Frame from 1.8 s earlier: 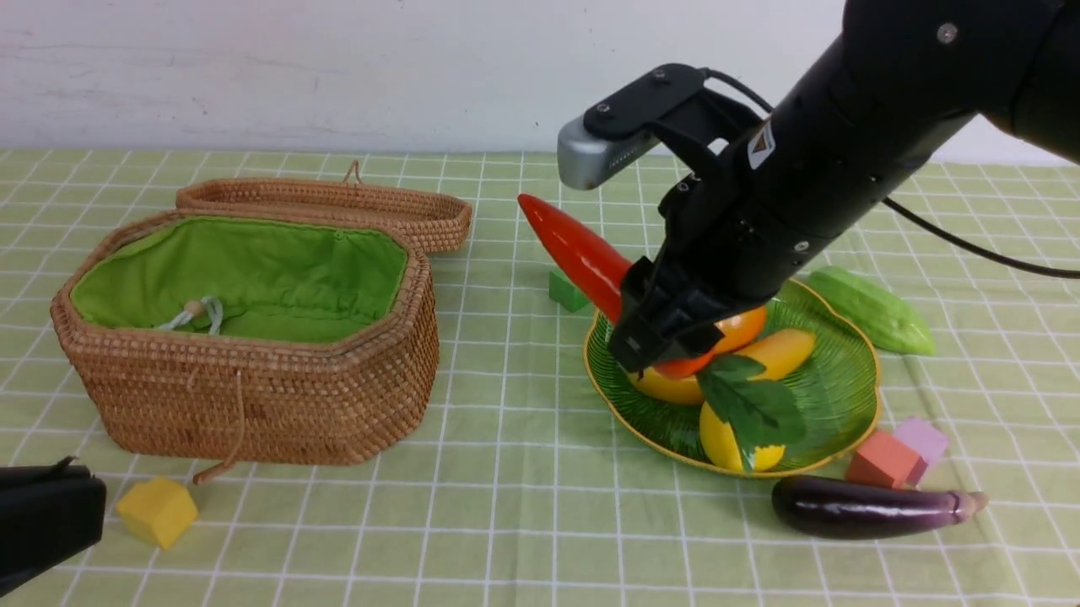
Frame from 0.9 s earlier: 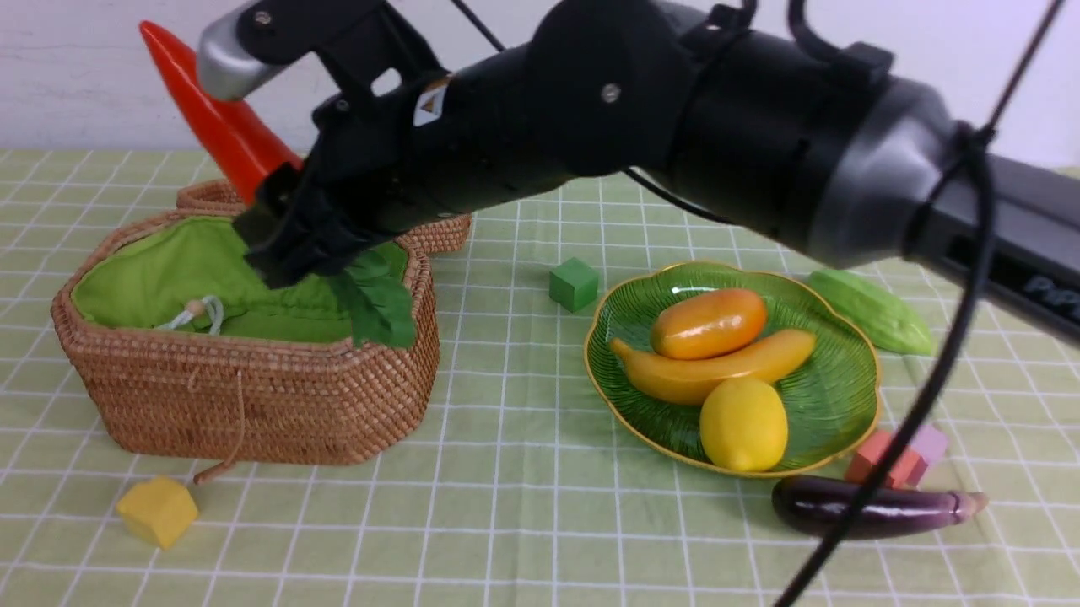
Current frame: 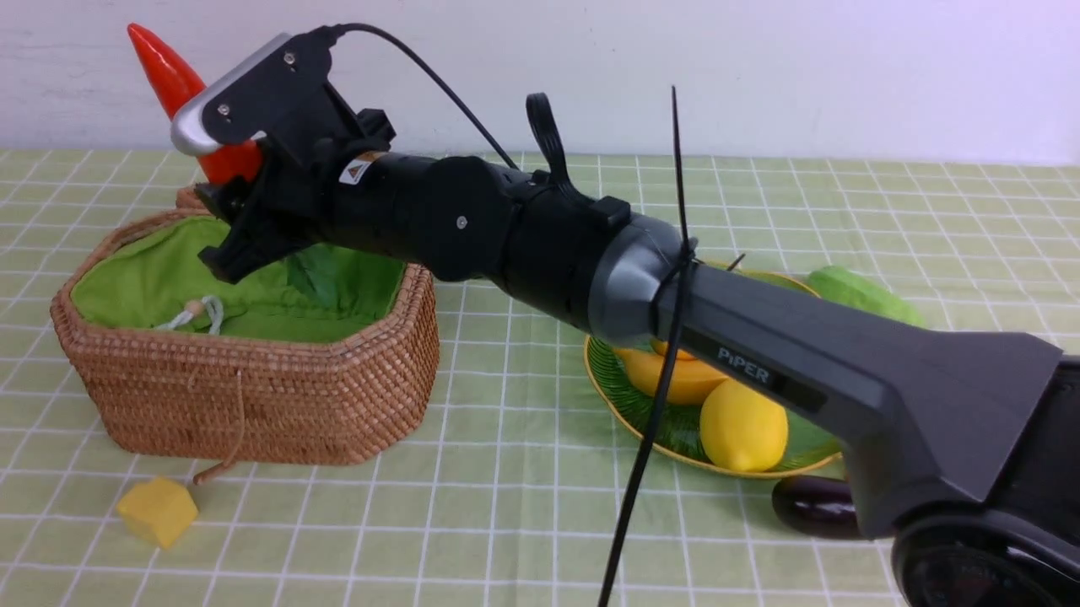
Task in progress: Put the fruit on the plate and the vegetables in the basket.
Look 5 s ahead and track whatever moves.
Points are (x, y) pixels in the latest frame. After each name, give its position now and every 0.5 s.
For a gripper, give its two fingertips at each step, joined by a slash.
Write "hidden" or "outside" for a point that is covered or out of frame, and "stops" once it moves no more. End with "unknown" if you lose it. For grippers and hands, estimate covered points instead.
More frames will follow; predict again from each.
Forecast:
red carrot with green leaves: (233, 165) (253, 329) stops
purple eggplant: (874, 508) (874, 508) (874, 508) (874, 508) (874, 508) (878, 517) (883, 529) (888, 541) (914, 555) (662, 337) (295, 118)
robot's left gripper: outside outside outside (135, 498)/(137, 499) (151, 528)/(153, 531) (151, 557)/(153, 561) (151, 563)/(153, 568) (150, 562)/(153, 568) (149, 567)/(153, 576) (122, 463)/(128, 471) outside
robot's right gripper: (210, 195)/(254, 155) (187, 233)/(257, 166) (411, 189)/(414, 186) (690, 245)/(692, 244) (1002, 386)/(1009, 382) (880, 566)/(890, 490) (847, 554)/(850, 487) (850, 587)/(850, 521) (857, 596)/(856, 543) (733, 382)/(765, 341) (236, 125)/(290, 86)

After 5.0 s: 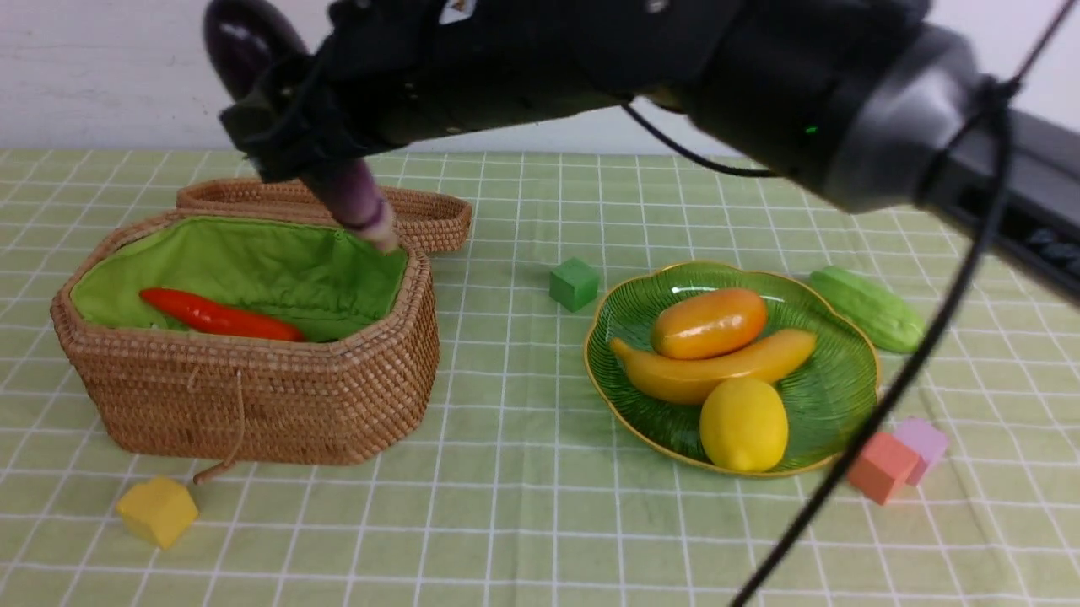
purple eggplant: (295, 118) (294, 217) (294, 297) stops
green bitter gourd: (871, 310) (871, 310) (871, 310) (871, 310) (871, 311) (871, 313) (873, 314) (890, 263) (726, 164) (370, 141) (182, 168)
robot's left gripper: outside outside outside (133, 491)/(140, 501) (153, 525)/(158, 538) (143, 429)/(150, 441) (108, 300)/(117, 311) (124, 370)/(134, 385) (49, 338)/(64, 349) outside outside
robot's right gripper: (236, 125)/(290, 86) (198, 171)/(247, 128) (302, 121)/(355, 73) (845, 132)/(847, 131) (893, 270)/(955, 255) (841, 321)/(893, 306) (841, 334)/(883, 321) (855, 314)/(899, 302) (750, 159)/(803, 152) (194, 192)/(262, 151) (113, 212)/(173, 155)

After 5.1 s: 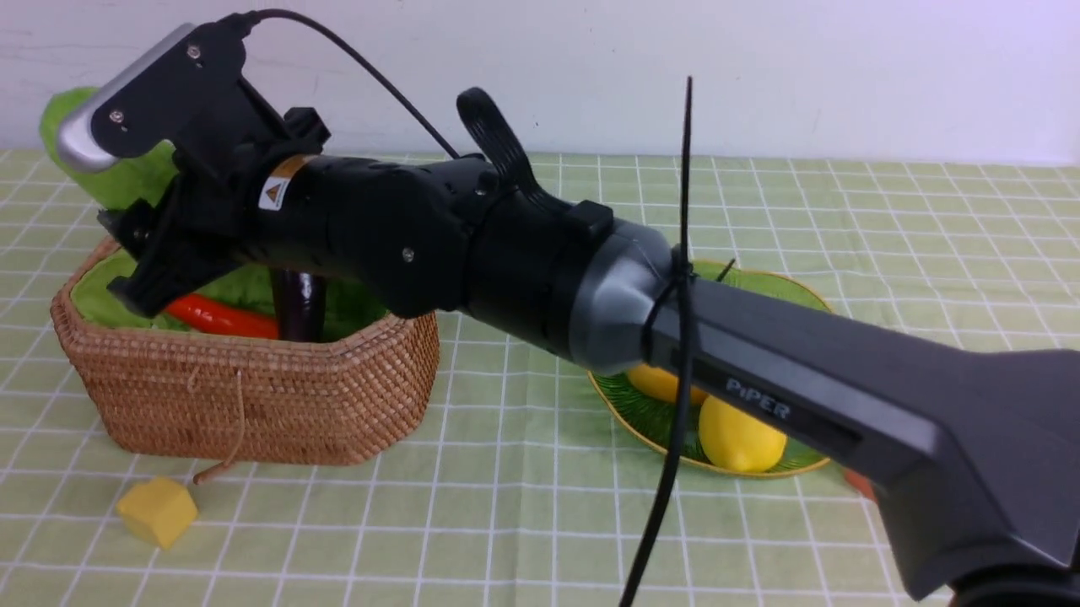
robot's left gripper: outside outside outside (17, 566)/(27, 573) (36, 584)/(48, 591) (35, 584)/(49, 592) (35, 584)/(50, 593) (34, 584)/(52, 594) (41, 584)/(60, 595) (50, 602)/(51, 602) outside
robot's right gripper: (116, 219)/(179, 158) (187, 219)/(242, 161) (514, 207)/(516, 206) (893, 551)/(897, 548) outside outside outside stops

